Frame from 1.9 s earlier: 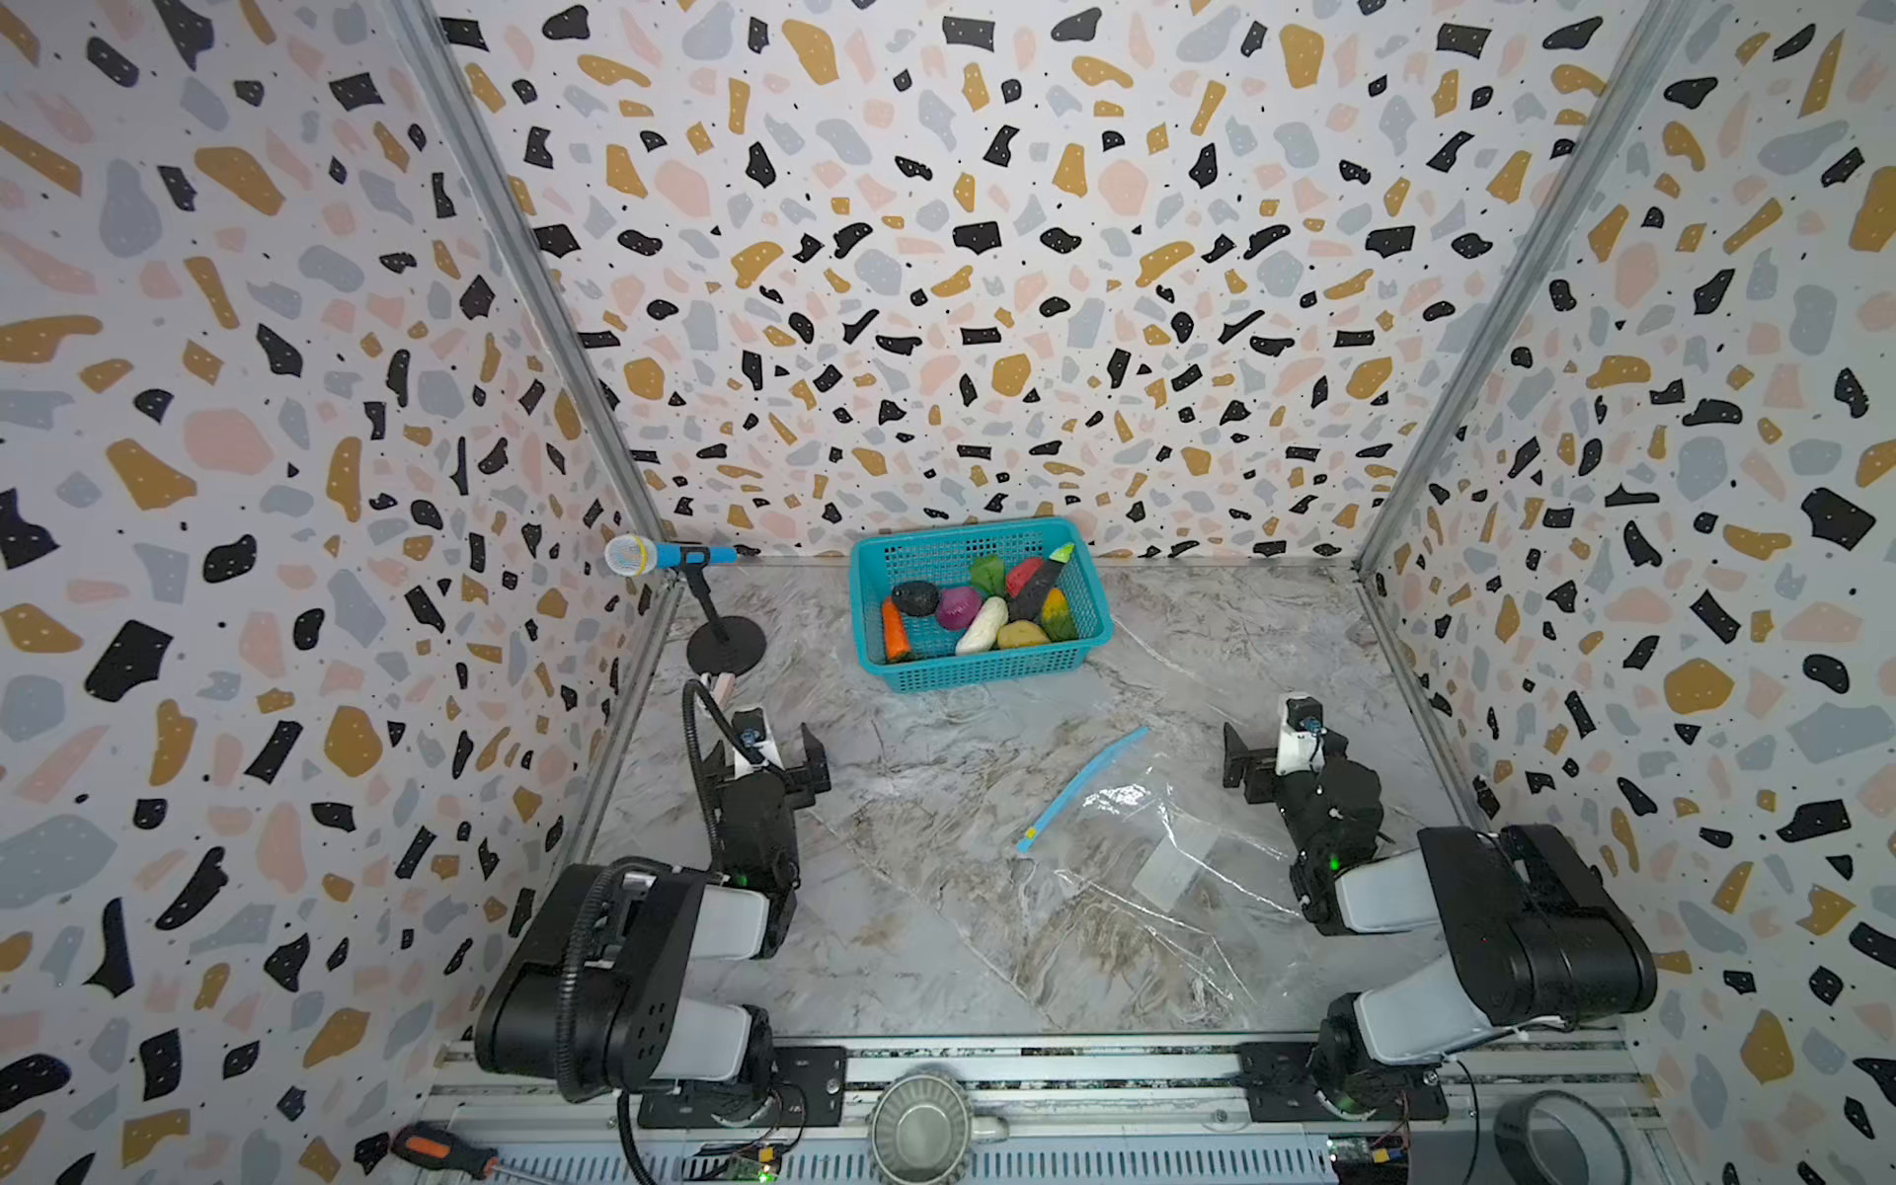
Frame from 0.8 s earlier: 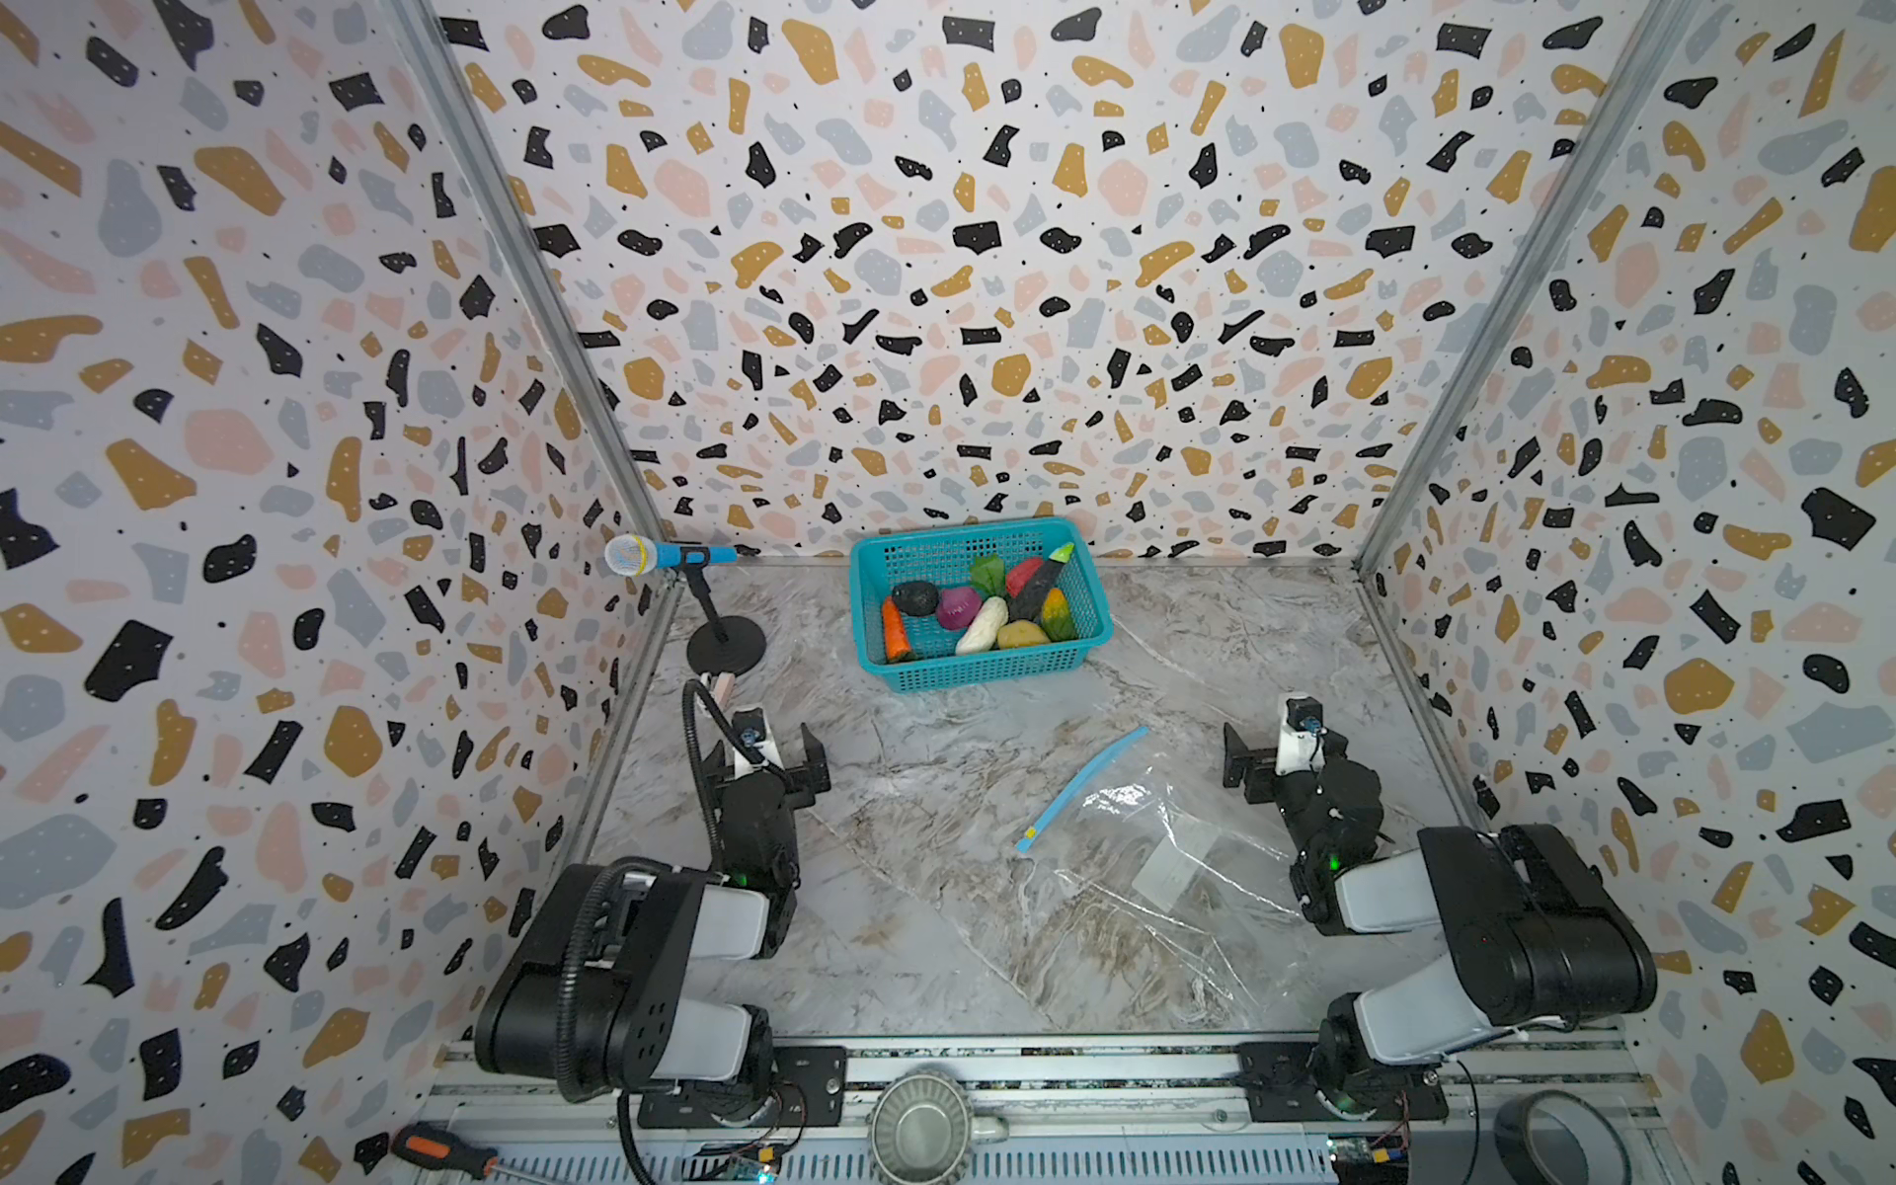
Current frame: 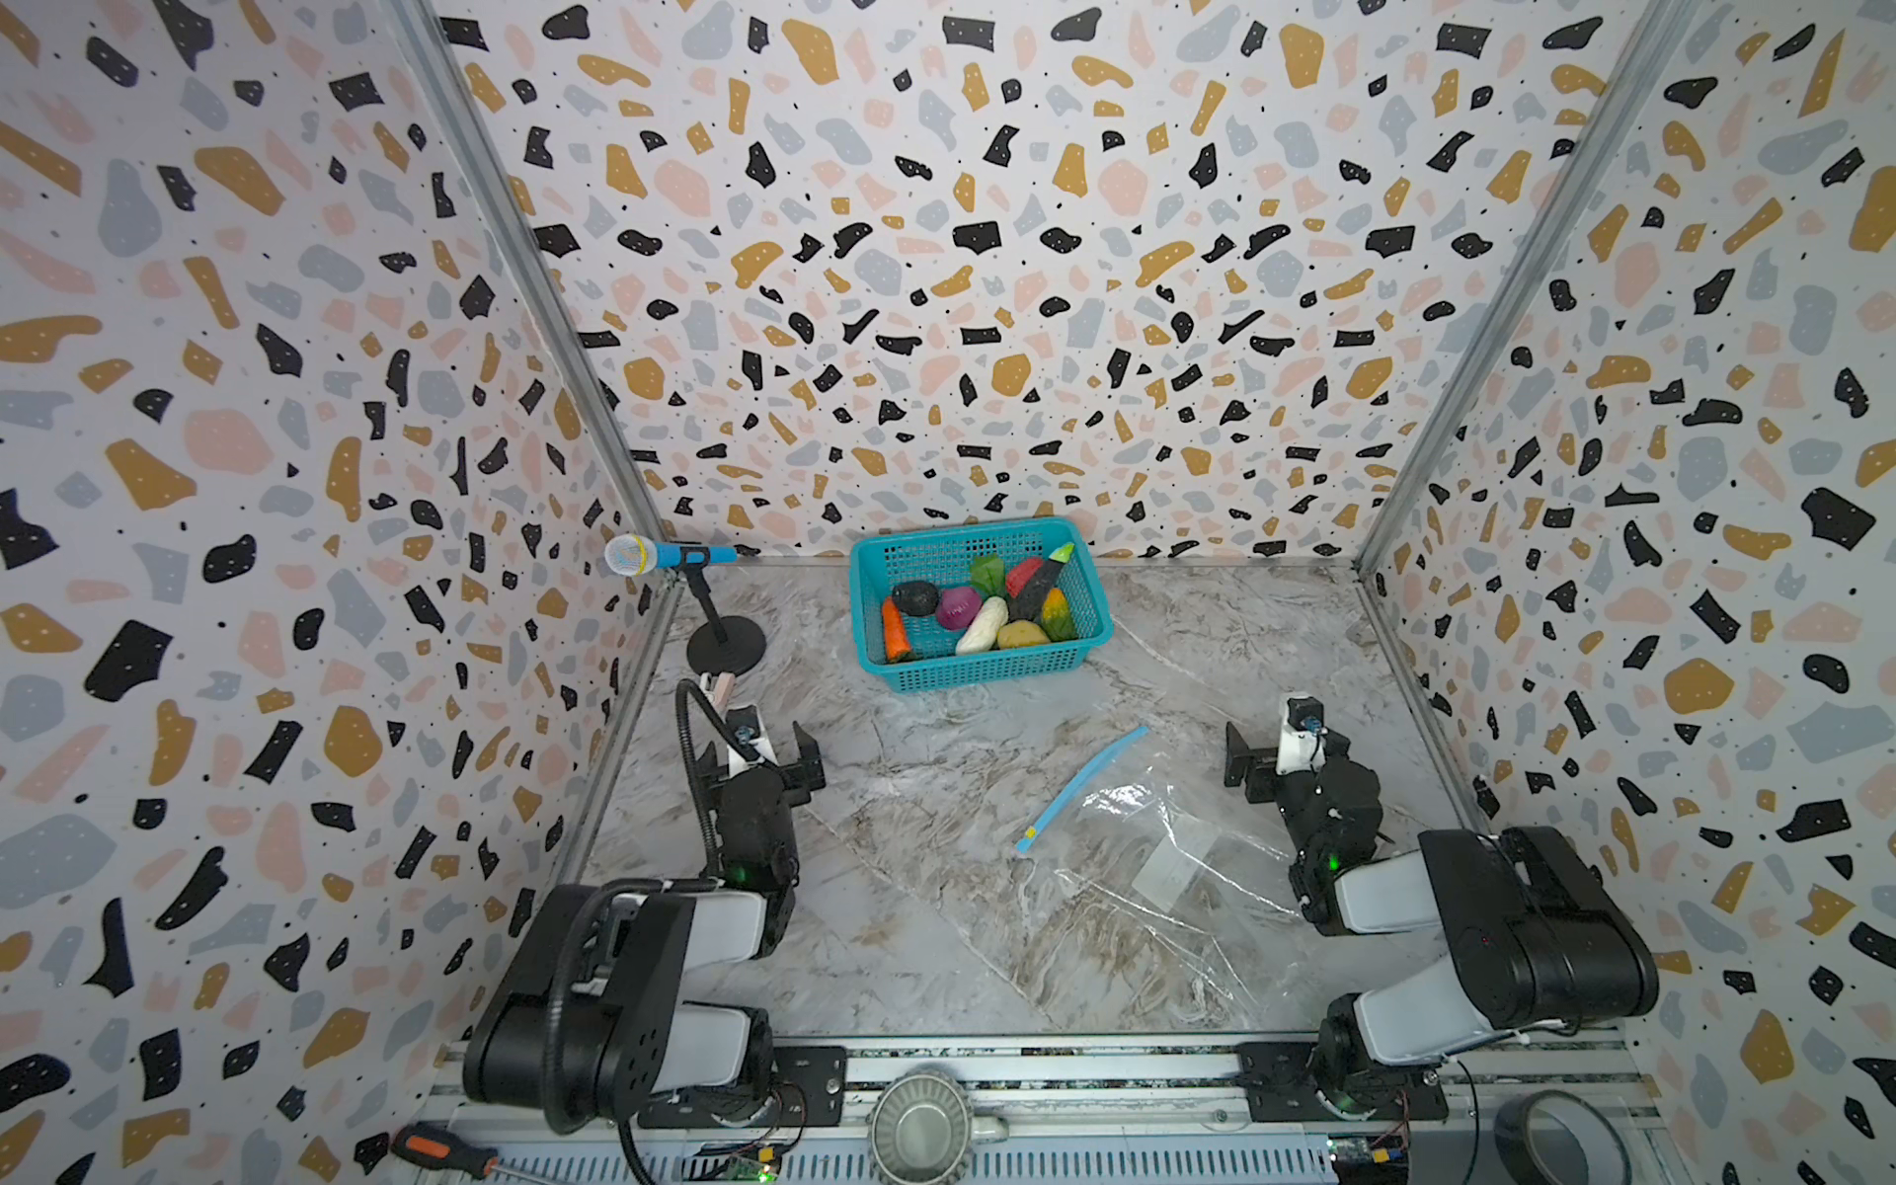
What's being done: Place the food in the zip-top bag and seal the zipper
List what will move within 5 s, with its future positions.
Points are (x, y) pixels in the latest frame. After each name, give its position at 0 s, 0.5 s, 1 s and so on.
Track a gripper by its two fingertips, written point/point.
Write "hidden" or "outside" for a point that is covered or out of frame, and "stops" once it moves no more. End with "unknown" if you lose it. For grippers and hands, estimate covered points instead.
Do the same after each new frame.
teal plastic basket: (981, 604) (981, 604) (981, 604) (981, 604) (1001, 595) (1024, 584) stops
dark purple eggplant: (1040, 584) (1040, 584) (1040, 584) (1040, 584) (1066, 581) (1094, 575) stops
robot's left gripper: (710, 746)/(787, 727) (681, 692)/(749, 645) (809, 634)/(866, 603) (852, 623)/(898, 595) (894, 599)/(933, 575) (927, 577)/(964, 555) (928, 597)/(967, 575) (892, 605)/(939, 585) (915, 673)/(966, 664) (975, 724)/(1024, 724) (1011, 757)/(1056, 758)
robot's right gripper: (1232, 725)/(1304, 720) (1221, 645)/(1291, 656) (1098, 615)/(1146, 626) (1079, 595)/(1118, 604) (1075, 597)/(1110, 605) (1094, 599)/(1131, 608) (1098, 603)/(1135, 614) (1143, 590)/(1191, 605) (1212, 683)/(1280, 709) (1280, 765)/(1356, 812) (1302, 852)/(1373, 916)

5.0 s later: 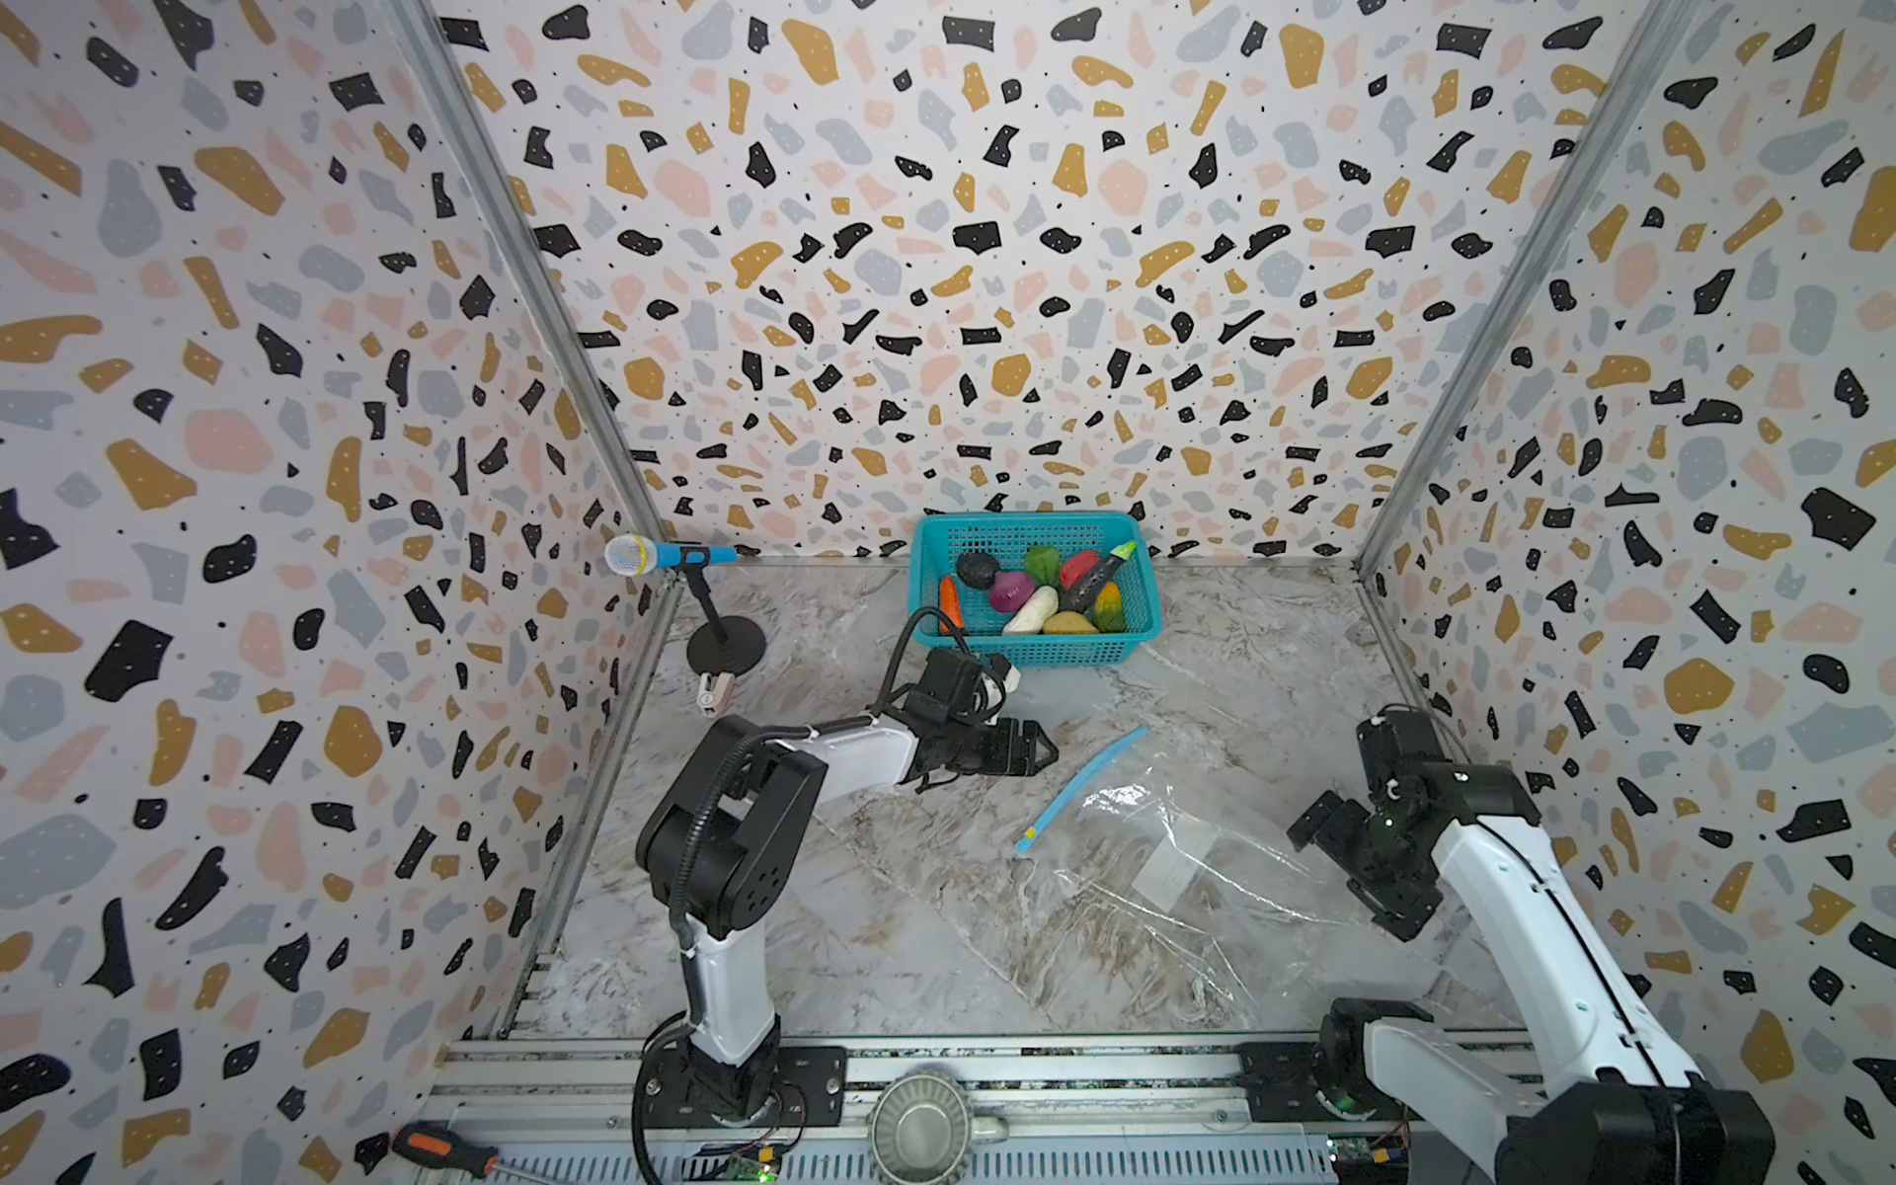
clear zip-top bag with blue zipper: (1170, 868) (1170, 862) (1187, 840) (1202, 827) (1211, 824) (1212, 824) (1212, 824) (1216, 825) (1227, 829) (1244, 835) (1253, 832)
robot's left gripper: (1011, 757)/(1056, 758) (1034, 773)/(1076, 774) (1052, 791)/(1091, 795) (1079, 807)/(1113, 815) (1031, 794)/(1065, 800) (941, 796)/(975, 791) stops
robot's right gripper: (1302, 852)/(1373, 916) (1235, 822)/(1306, 863) (1218, 791)/(1289, 822) (1229, 766)/(1297, 787) (1138, 728)/(1206, 730) (1080, 745)/(1138, 730) (1087, 767)/(1142, 749) (1093, 771)/(1143, 752) (1110, 773)/(1145, 758) (1133, 790)/(1155, 777) (1151, 785)/(1151, 785)

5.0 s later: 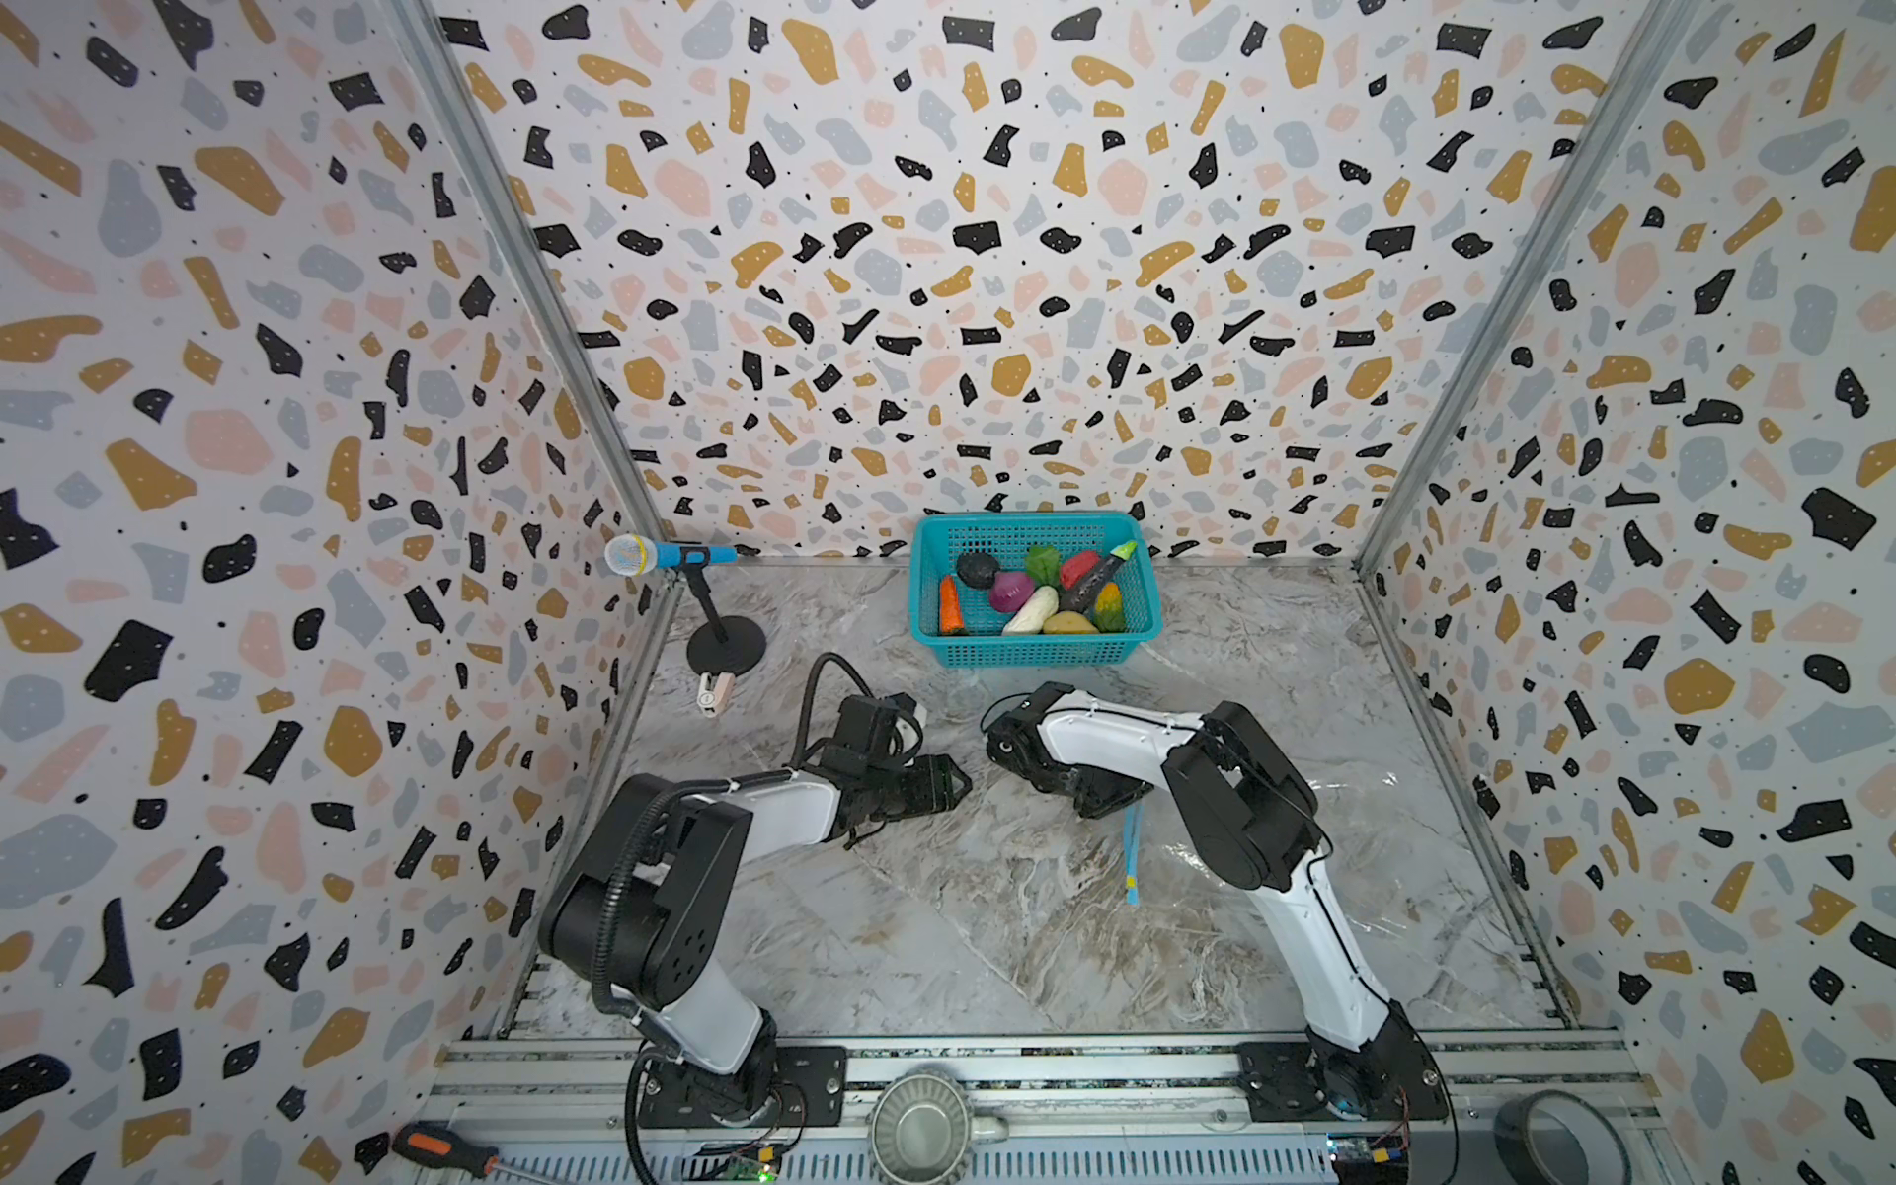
clear zip-top bag with blue zipper: (1253, 832) (1241, 812) (1243, 795) (1244, 784) (1243, 783) (1241, 785) (1239, 787) (1238, 790) (1238, 789) (1238, 783) (1259, 788)
robot's left gripper: (931, 795)/(968, 787) (947, 794)/(983, 785) (1066, 731)/(1099, 731) (1108, 735)/(1129, 736) (1124, 724)/(1137, 724) (1133, 715)/(1137, 715) (1134, 716)/(1134, 716) (1130, 722)/(1131, 722) (1129, 719)/(1129, 719) (1133, 695)/(1133, 695) (1159, 716)/(1160, 716)
robot's right gripper: (1151, 785)/(1151, 785) (1140, 753)/(1140, 753) (1152, 725)/(1152, 725) (1148, 716)/(1148, 716) (1145, 718)/(1145, 718) (1148, 722)/(1149, 722) (1150, 724)/(1150, 724) (1151, 720)/(1166, 717) (1161, 712)/(1161, 712) (1188, 697)/(1188, 697) (1210, 708)/(1211, 708)

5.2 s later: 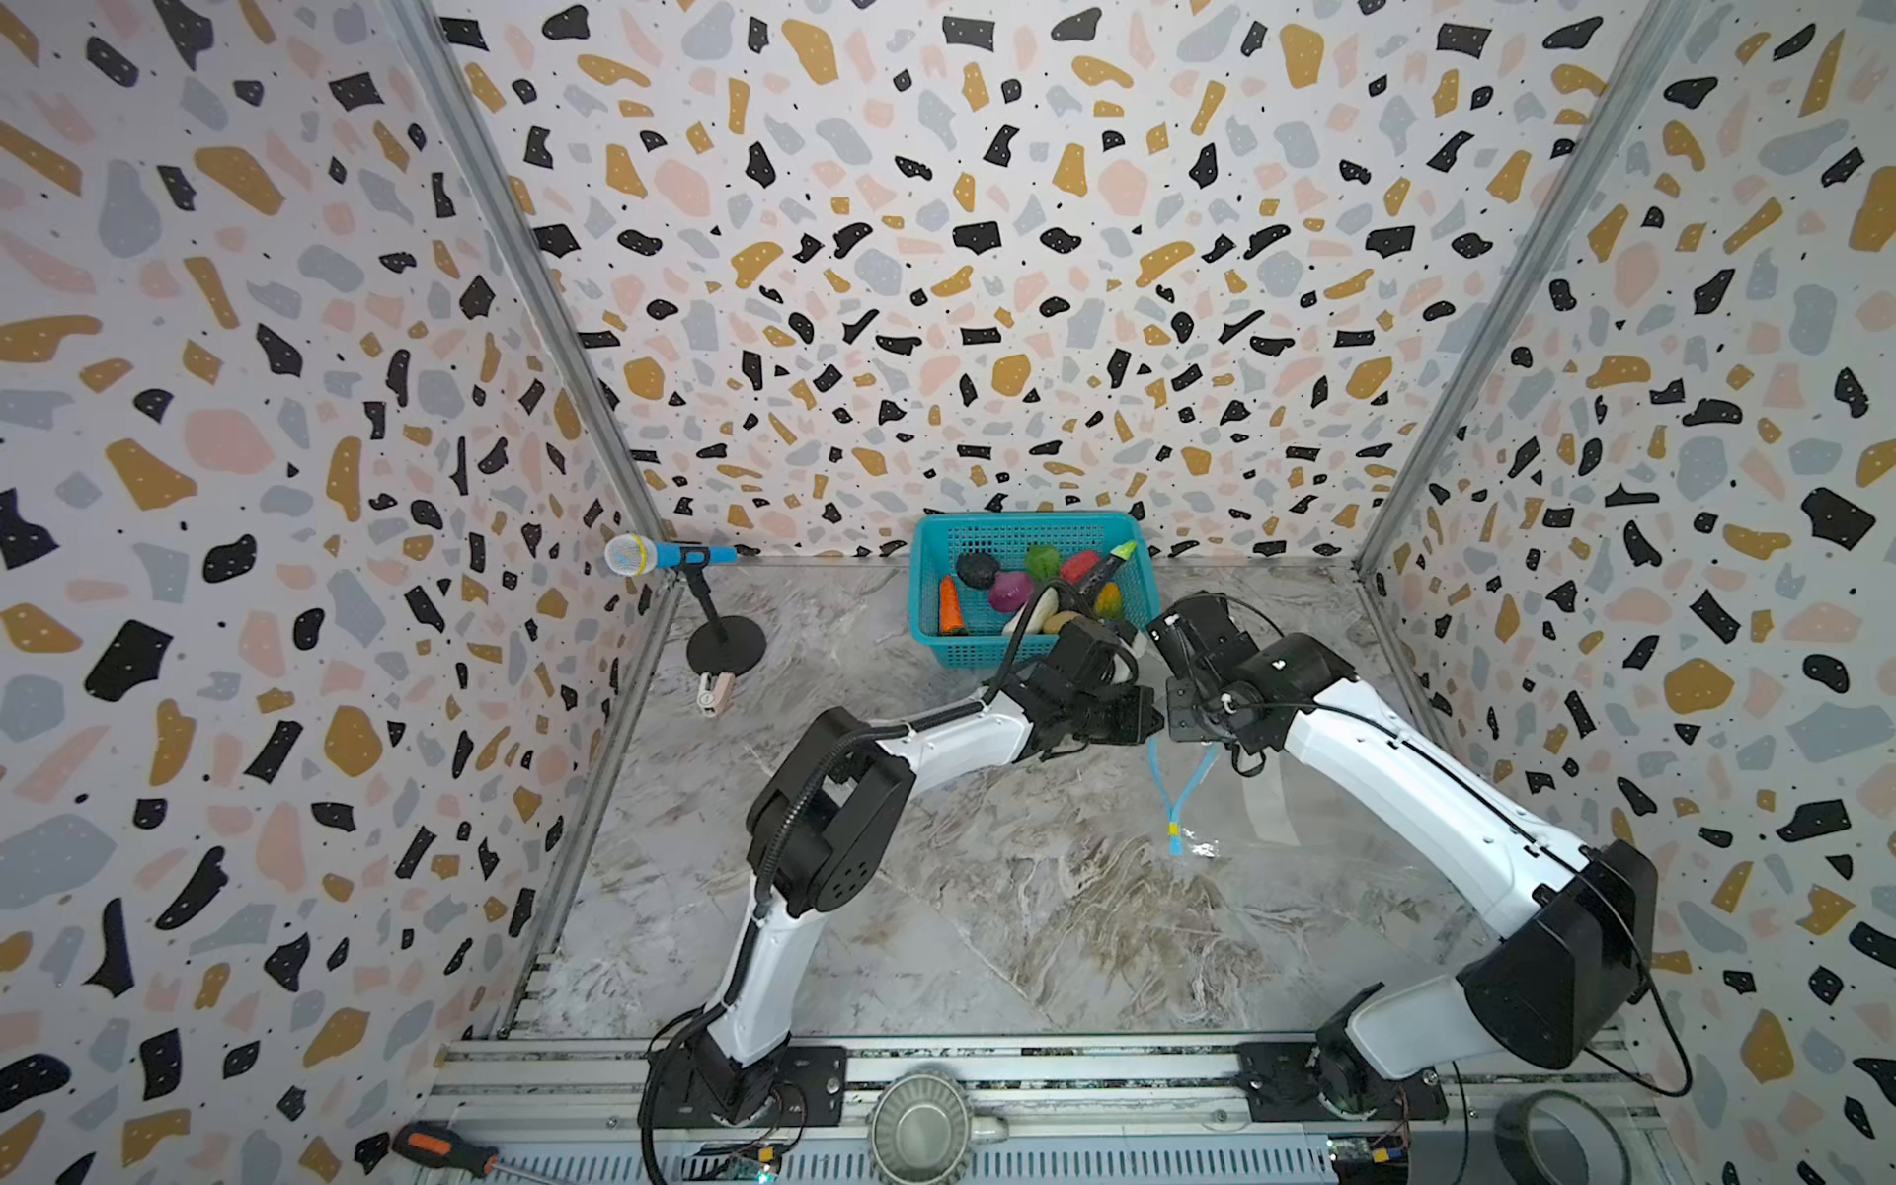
teal plastic basket: (1034, 587) (1034, 587) (1034, 587) (1034, 587) (1034, 587) (1029, 598) (1007, 614) (983, 628) stops
dark purple eggplant: (1099, 578) (1099, 578) (1099, 578) (1099, 578) (1099, 578) (1090, 585) (1066, 602) (1042, 619) stops
robot's left gripper: (1160, 722)/(1161, 722) (1155, 733)/(1155, 733) (1138, 740)/(1151, 741) (1078, 610)/(1110, 610) (980, 597)/(1014, 594) (949, 640)/(981, 639) (900, 652)/(932, 650) (894, 649)/(929, 649) (1024, 557)/(1060, 577) (1051, 582)/(1080, 612) (1063, 580)/(1086, 609)
robot's right gripper: (1212, 708)/(1212, 708) (1216, 727)/(1216, 727) (1184, 739)/(1184, 739) (1183, 740)/(1184, 740) (1179, 732)/(1180, 732) (1179, 734)/(1179, 734) (1177, 733)/(1178, 733) (1171, 735)/(1171, 735) stops

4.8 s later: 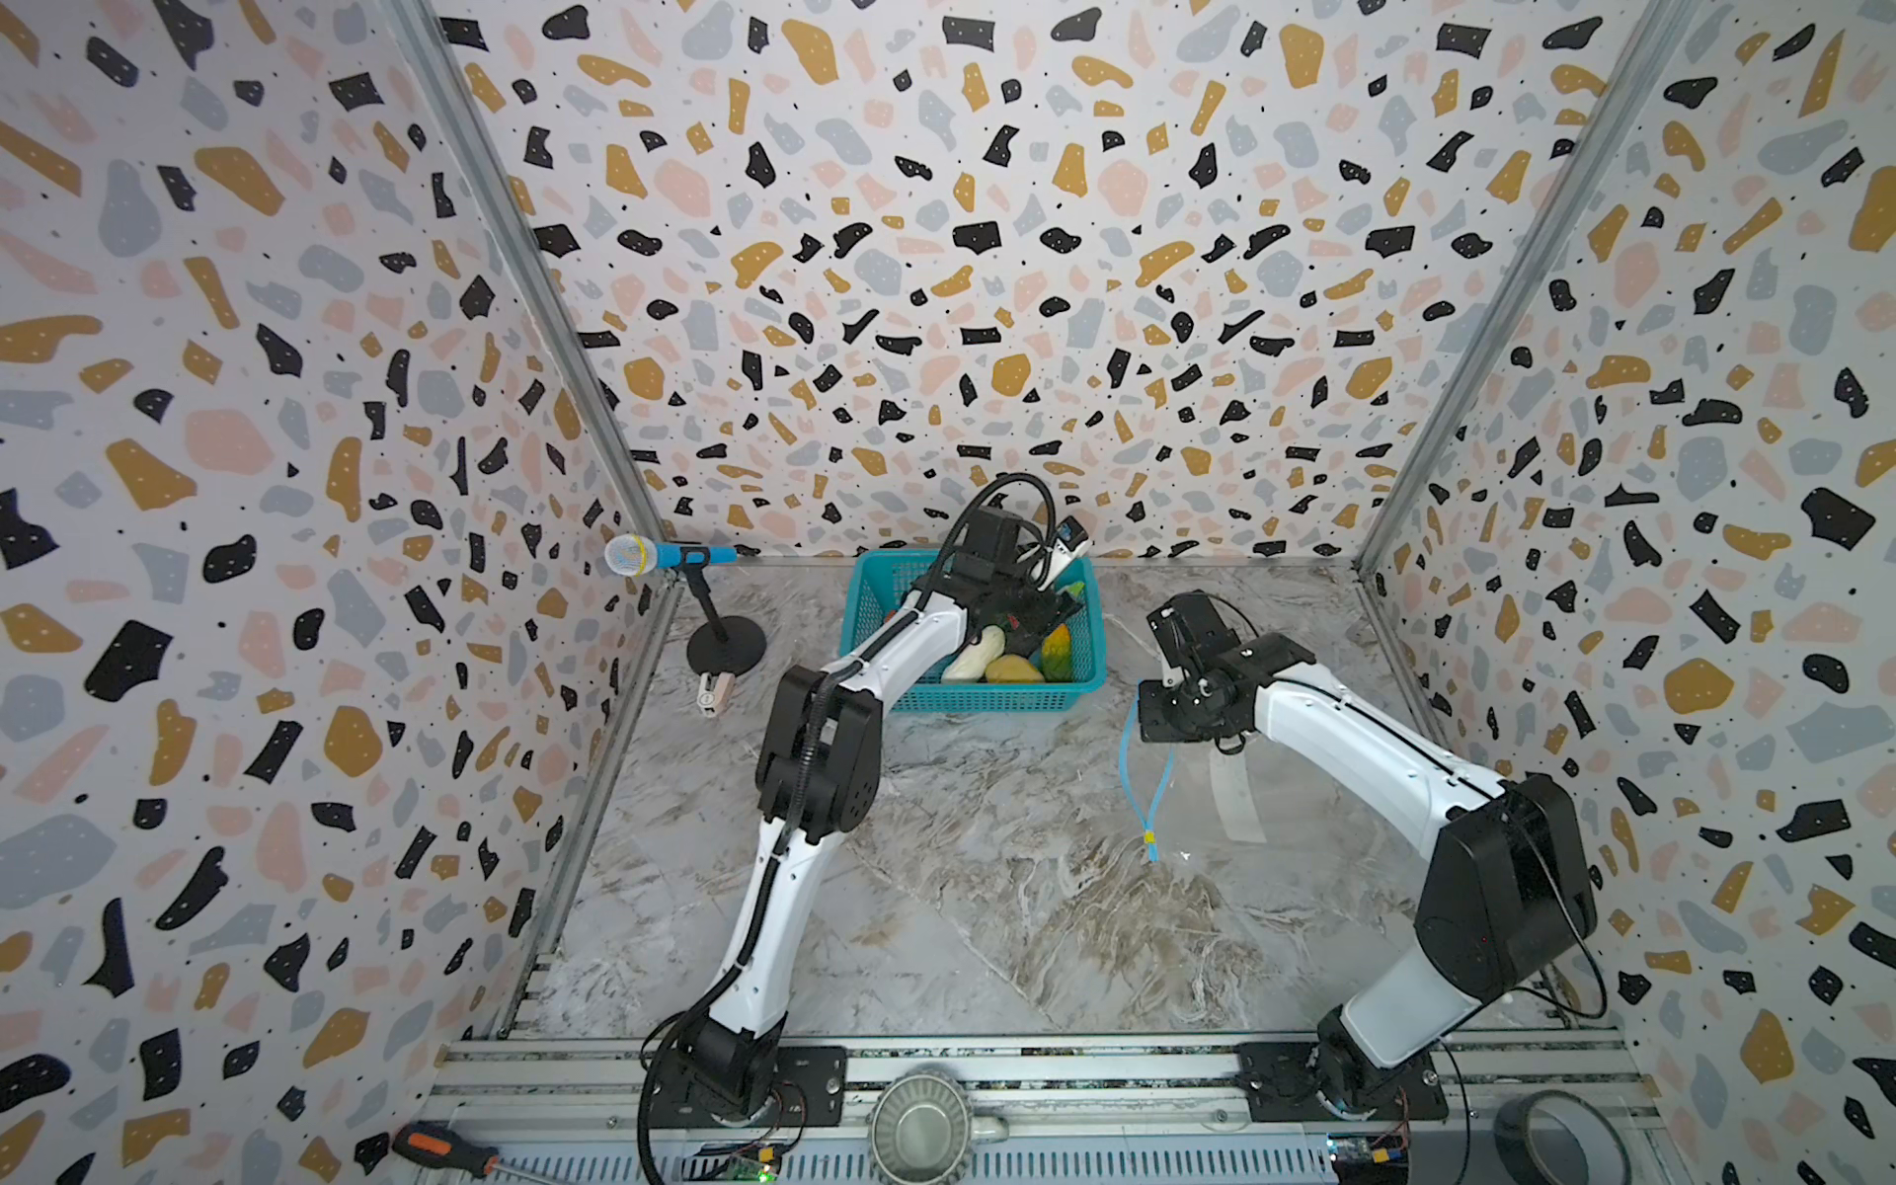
dark purple eggplant: (1040, 619) (1040, 619) (1040, 619) (1040, 619) (1040, 619) (1041, 599) (1044, 571) (1049, 555) (1058, 576) (1067, 598) (1075, 617)
robot's left gripper: (1058, 576)/(1084, 607) (1066, 592)/(1084, 613) (1067, 584)/(1083, 602) (1065, 577)/(1087, 601) (1070, 585)/(1082, 599) (1067, 585)/(1076, 594) (1059, 533)/(1069, 540) (1052, 508)/(1064, 512) (1045, 516)/(1056, 517) (1057, 535)/(1067, 536) (1045, 563)/(1054, 563)

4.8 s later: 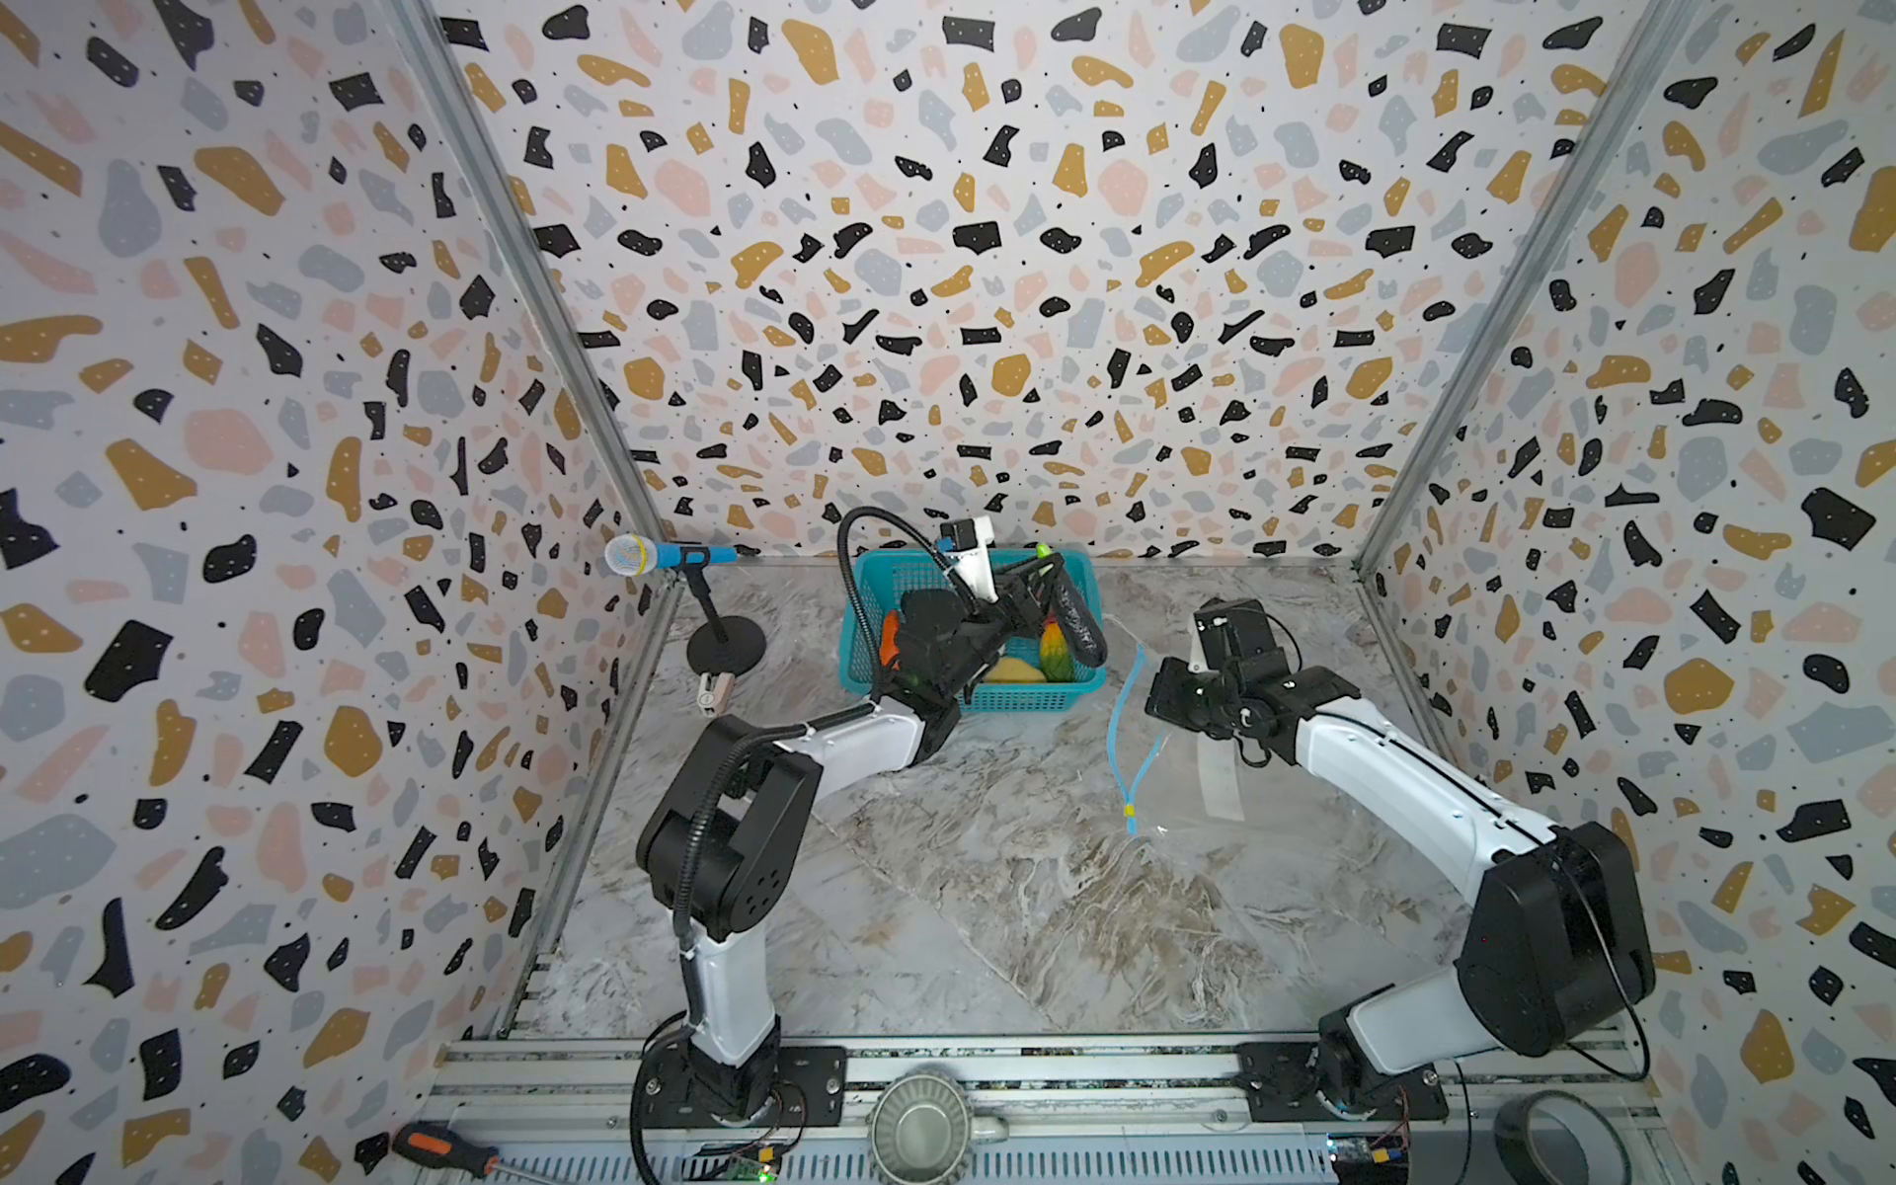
dark purple eggplant: (1072, 610) (1079, 628) (1085, 645) (1092, 659) (1099, 672) (1101, 684) (1101, 691) (1126, 709) (1180, 740) (1213, 758) (1216, 761)
robot's left gripper: (1049, 558)/(1058, 558) (1054, 583)/(1063, 583) (1068, 594)/(1077, 595) (1069, 599)/(1078, 601) (1077, 608)/(1086, 609) (1083, 626)/(1093, 628) (1089, 633)/(1099, 635) (1086, 633)/(1104, 637) (1077, 631)/(1100, 633) (1041, 586)/(1072, 586) (1015, 596)/(1056, 605)

